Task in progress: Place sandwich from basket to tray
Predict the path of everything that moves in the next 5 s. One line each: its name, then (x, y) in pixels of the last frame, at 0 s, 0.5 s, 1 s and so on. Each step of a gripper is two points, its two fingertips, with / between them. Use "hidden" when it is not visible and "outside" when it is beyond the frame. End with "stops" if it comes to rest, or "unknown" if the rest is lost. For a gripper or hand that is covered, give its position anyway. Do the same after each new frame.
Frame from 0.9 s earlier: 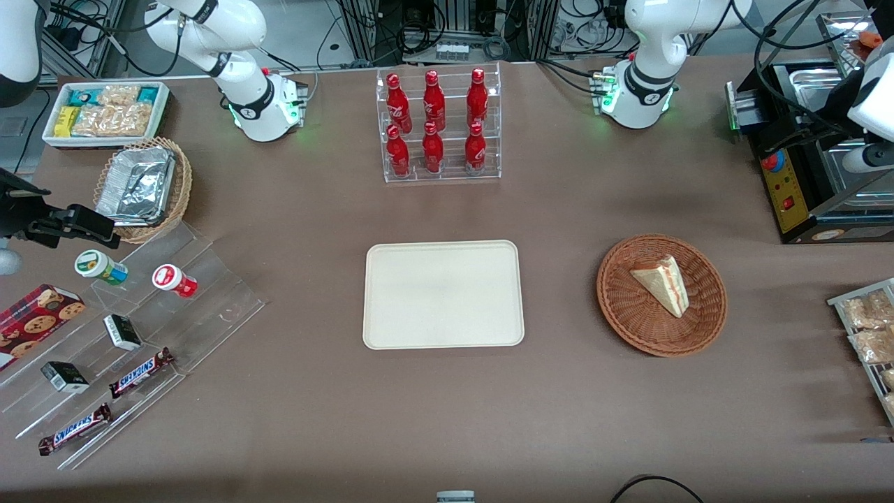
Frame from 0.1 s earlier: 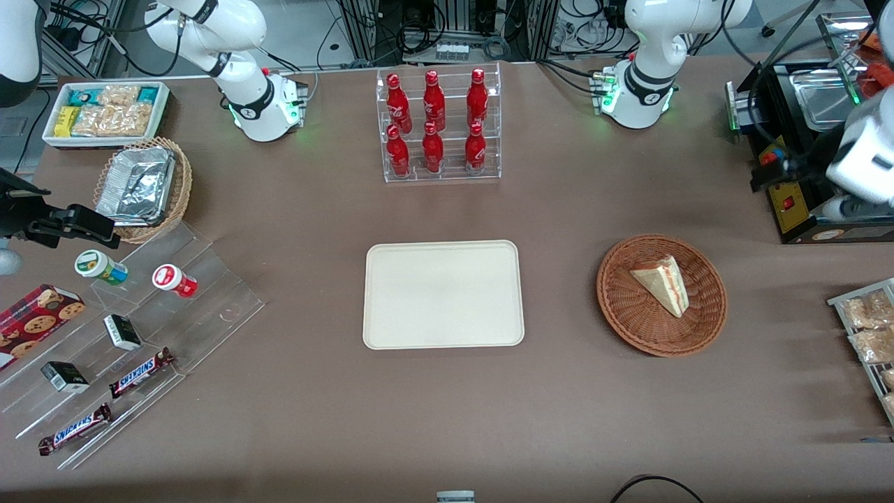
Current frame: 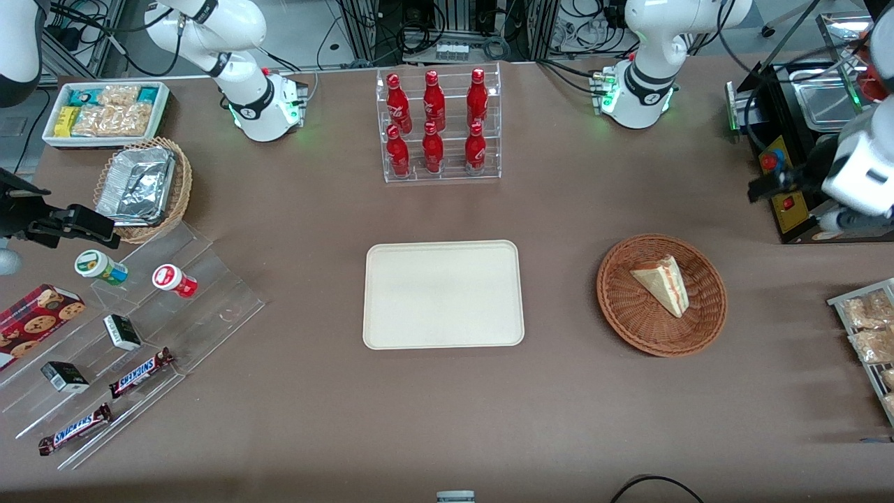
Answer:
triangular sandwich: (664, 284) (664, 284) (664, 284) (664, 284) (664, 284) (669, 290) (653, 277) (589, 274) (513, 276) (459, 280) (450, 283)
gripper: (752, 200)/(804, 189) (718, 251)/(757, 230) (673, 265)/(704, 243) (655, 274)/(685, 253) (648, 276)/(674, 258) (661, 279)/(670, 272) (657, 260)/(663, 256) (572, 244)/(578, 241) (490, 251)/(497, 249) (453, 258)/(459, 257) (446, 265)/(452, 264)

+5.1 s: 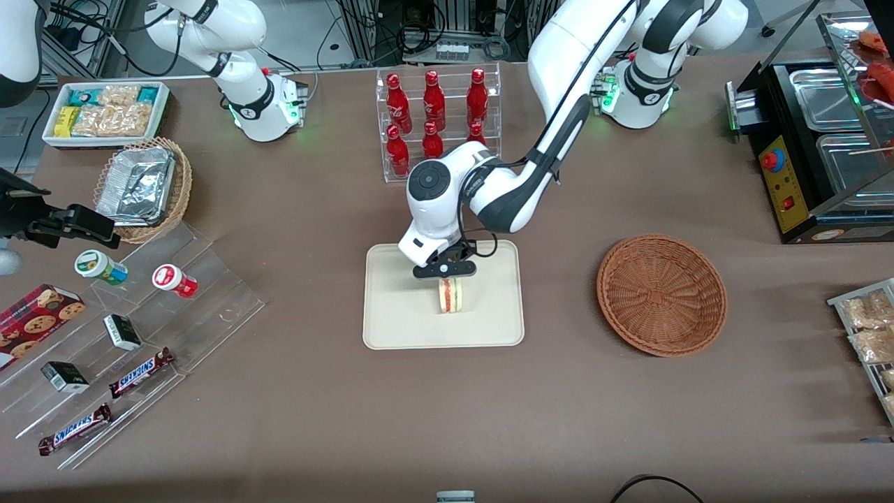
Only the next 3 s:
gripper: (447, 265)/(453, 265) (439, 269)/(452, 268) (426, 270)/(465, 267) (485, 261)/(529, 245) (596, 236)/(647, 216) (718, 202)/(775, 189) (771, 151)/(828, 146)

